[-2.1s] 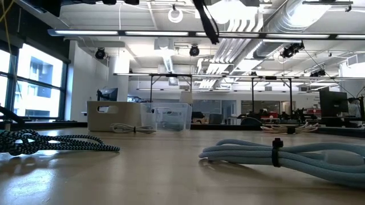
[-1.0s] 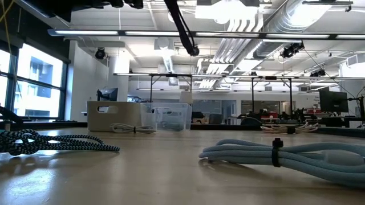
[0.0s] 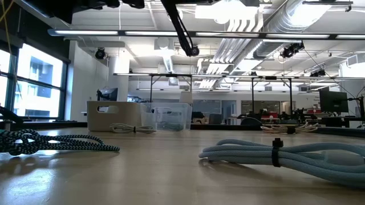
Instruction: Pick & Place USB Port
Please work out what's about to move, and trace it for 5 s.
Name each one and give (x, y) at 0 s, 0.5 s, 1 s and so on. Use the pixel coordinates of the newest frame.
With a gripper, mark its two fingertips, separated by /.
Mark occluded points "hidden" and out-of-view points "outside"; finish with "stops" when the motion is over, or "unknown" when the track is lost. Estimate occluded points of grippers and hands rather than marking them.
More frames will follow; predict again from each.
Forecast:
dark purple cable bundle: (176, 18) (176, 19) (179, 22) (170, 22) (158, 30) (158, 51) (165, 69) (173, 86) (173, 96) (173, 101) (170, 112)
robot's left gripper: outside outside outside outside outside (166, 39)/(166, 39) (175, 69)/(175, 69) (176, 72)/(176, 70) (175, 74)/(177, 70) (167, 88)/(169, 83) (169, 79)/(171, 75)
robot's right gripper: (164, 2)/(164, 2) (164, 2)/(164, 2) (167, 6)/(167, 6) (172, 4)/(175, 4) (187, 13)/(193, 10) (191, 20)/(197, 18) (190, 19)/(194, 19) (190, 20)/(194, 19) stops

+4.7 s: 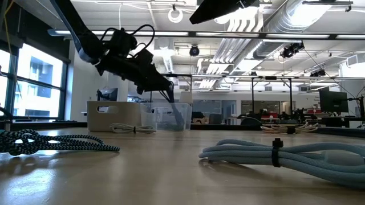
dark purple cable bundle: (174, 104) (167, 117) stops
robot's left gripper: (168, 88)/(170, 83) (173, 70)/(174, 64) (179, 23)/(174, 16) outside outside outside outside (156, 6)/(146, 5) (159, 16)/(149, 15) (156, 19)/(146, 18) (156, 19)/(146, 18)
robot's right gripper: (191, 22)/(195, 22) (192, 22)/(196, 22) (228, 38)/(232, 32) (267, 66)/(268, 63) (294, 101)/(293, 97) (290, 114)/(291, 111) (291, 114)/(293, 112) (279, 114)/(288, 114) (283, 126)/(295, 126) (284, 116)/(288, 114) (290, 115)/(293, 112)

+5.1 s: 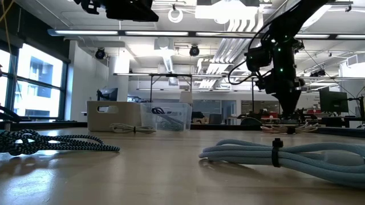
pink cable bundle: (290, 129) (290, 129) (289, 129) (287, 128) (274, 117) (252, 52) (227, 40) (218, 34) (215, 31) (213, 28) (212, 28)
robot's left gripper: (156, 19)/(146, 18) (156, 19)/(146, 18) (155, 30)/(144, 30) (154, 30)/(144, 30) (154, 35)/(146, 34) (183, 35)/(176, 34) (201, 11)/(193, 8) (203, 14)/(195, 11) (204, 17)/(197, 14) (205, 13)/(198, 10) (210, 14)/(206, 13)
robot's right gripper: (290, 115)/(293, 113) (291, 116)/(294, 114) (295, 134)/(298, 132) (295, 135)/(296, 135) (278, 118)/(278, 118) (252, 63)/(252, 63) (224, 47)/(224, 47) (212, 41)/(212, 41) (211, 38)/(211, 38) (209, 38)/(209, 38) (208, 37)/(208, 37)

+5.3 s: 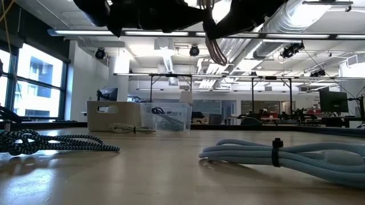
pink cable bundle: (212, 28) (192, 42) (174, 57) (168, 78) (166, 91) (166, 97) (166, 105) (166, 115) (166, 118) stops
robot's left gripper: (209, 15)/(208, 15) (203, 23)/(203, 23) (173, 59)/(172, 59) (165, 75)/(165, 76) (166, 97)/(166, 97) (166, 98)/(166, 99) (169, 96)/(166, 99) (180, 61)/(177, 65) (140, 3)/(136, 6) (96, 12)/(85, 12) (89, 30)/(77, 29)
robot's right gripper: (208, 37)/(208, 37) (210, 40)/(211, 41) (210, 40)/(212, 42) (209, 41)/(212, 44) (208, 41)/(211, 44) (208, 41)/(211, 44) (211, 50)/(214, 52) (206, 42)/(208, 45) (211, 16)/(207, 26) outside/(235, 1) (289, 21)/(269, 51)

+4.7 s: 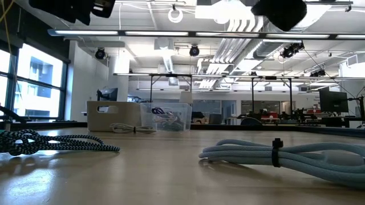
blue-gray cable bundle: (291, 159) (291, 159) (291, 159) (291, 159) (291, 159) (291, 159) (283, 158) (276, 157) (268, 157) (221, 74) (204, 21)
robot's left gripper: (88, 22)/(77, 21) (91, 30)/(80, 29) (91, 31)/(80, 29) (91, 31)/(80, 29) (91, 31)/(80, 29) (91, 31)/(80, 29) (91, 33)/(80, 31) (86, 55)/(75, 54) (98, 37)/(87, 36) outside outside
robot's right gripper: outside/(252, 11) (315, 56)/(286, 86) (341, 89)/(303, 123) (342, 131)/(304, 153) (321, 134)/(291, 152) (317, 117)/(286, 142) (337, 154)/(298, 174) (312, 173)/(301, 177) (272, 163)/(272, 163) (229, 85)/(229, 85) (213, 10)/(213, 10)

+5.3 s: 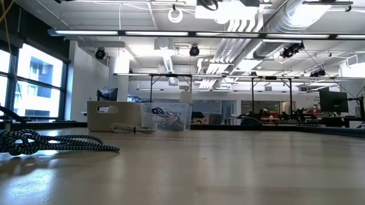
blue-gray cable bundle: (206, 2) (190, 1) (169, 3) (171, 3) (149, 11) (102, 24) (104, 63) (106, 93) (115, 88) (117, 89) hidden
robot's left gripper: outside outside outside outside (152, 4)/(151, 5) (107, 21)/(107, 21) (109, 65)/(109, 66) (109, 89)/(106, 90) (117, 84)/(115, 86) (119, 88)/(116, 90) (122, 88)/(114, 94)
robot's right gripper: outside outside outside outside outside outside outside (183, 4)/outside (184, 9)/(189, 5) (184, 9)/(189, 5) (186, 12)/(191, 8)

